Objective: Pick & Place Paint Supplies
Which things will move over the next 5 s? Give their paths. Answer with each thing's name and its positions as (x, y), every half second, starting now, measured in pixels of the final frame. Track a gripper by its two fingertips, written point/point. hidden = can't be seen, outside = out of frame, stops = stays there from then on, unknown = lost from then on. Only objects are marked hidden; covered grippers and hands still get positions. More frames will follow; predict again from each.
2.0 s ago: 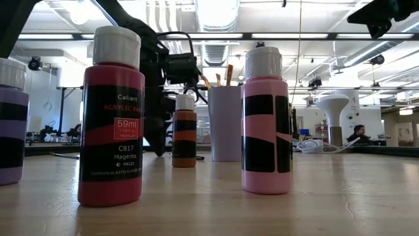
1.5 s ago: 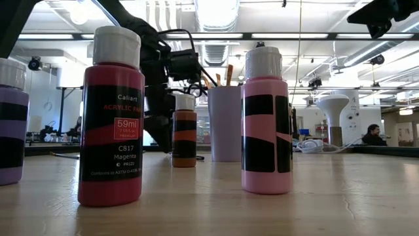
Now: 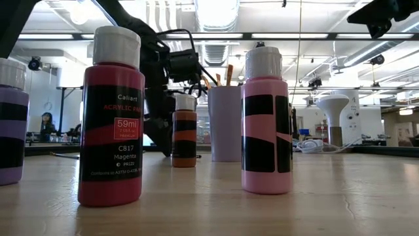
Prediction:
thin black paintbrush: (178, 156) (177, 156) (178, 157) (180, 156) (183, 156) (185, 151) (187, 132) (197, 66) (212, 27) (218, 25) (215, 54)
robot's left gripper: (177, 157)/(175, 160) (179, 156)/(175, 161) (182, 158)/(178, 161) (174, 162)/(172, 163) (170, 162)/(170, 162) (173, 153)/(173, 154) (167, 129)/(167, 129) (181, 67)/(181, 67) (196, 25)/(196, 25) (211, 19)/(211, 20) (210, 44)/(210, 44)

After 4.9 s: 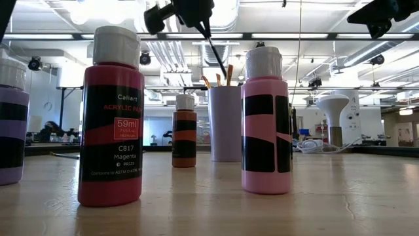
thin black paintbrush: (214, 50) (219, 71) (223, 95) (224, 108) (224, 112) (223, 115) stops
robot's left gripper: (209, 41)/(209, 41) (213, 54)/(213, 54) (220, 71)/(220, 71) (222, 79)/(222, 79) (230, 72)/(221, 77) (224, 23)/(219, 30) (172, 11)/(175, 12) (158, 53)/(162, 53) (153, 87)/(161, 87) (149, 110)/(157, 111) (149, 126)/(158, 126)

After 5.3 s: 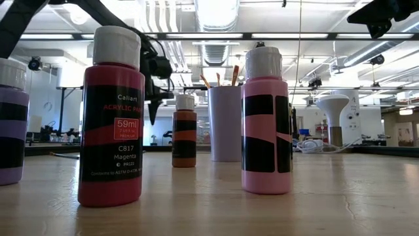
robot's left gripper: (145, 125)/(154, 124) (141, 122)/(150, 122) (134, 136)/(144, 135) (138, 137)/(147, 136) (139, 137)/(148, 137) (139, 144)/(149, 144) (141, 146)/(150, 146) (143, 149)/(152, 148) (143, 149)/(152, 148) (141, 152)/(149, 152) (141, 153)/(148, 153)

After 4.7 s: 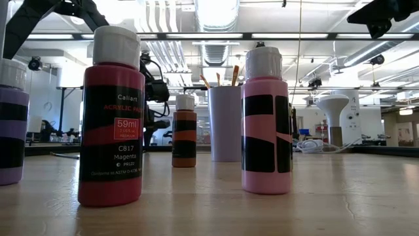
robot's left gripper: (141, 153)/(149, 153) (142, 153)/(147, 153) (144, 154)/(145, 154) (148, 153)/(148, 153) (150, 146)/(150, 146) (150, 147)/(150, 147) (145, 148)/(154, 148) (145, 153)/(154, 153) (147, 154)/(150, 153) (150, 153)/(150, 153) (154, 144)/(154, 144)

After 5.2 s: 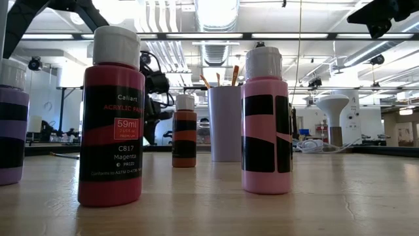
thin black paintbrush: (134, 147) (142, 125) (172, 75) (202, 23) (218, 13) (223, 30) (228, 50) (234, 77) (232, 98) (228, 113) (227, 117)
robot's left gripper: (155, 142)/(155, 142) (160, 117)/(160, 117) (183, 61)/(183, 61) outside outside outside (230, 8)/(230, 8) (243, 46)/(243, 46) (243, 64)/(243, 64) (242, 74)/(242, 74) (240, 66)/(241, 64)

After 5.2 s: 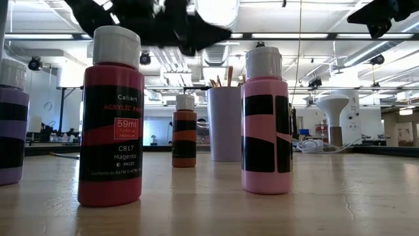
robot's left gripper: (231, 33)/(232, 30) (165, 17)/(170, 15) (120, 54)/(125, 56) (107, 101)/(112, 102) (100, 122)/(106, 124) (99, 140)/(105, 141) (100, 146)/(112, 146) (99, 149)/(110, 149) (100, 150)/(110, 150) (100, 155)/(109, 156) (102, 156)/(109, 157)

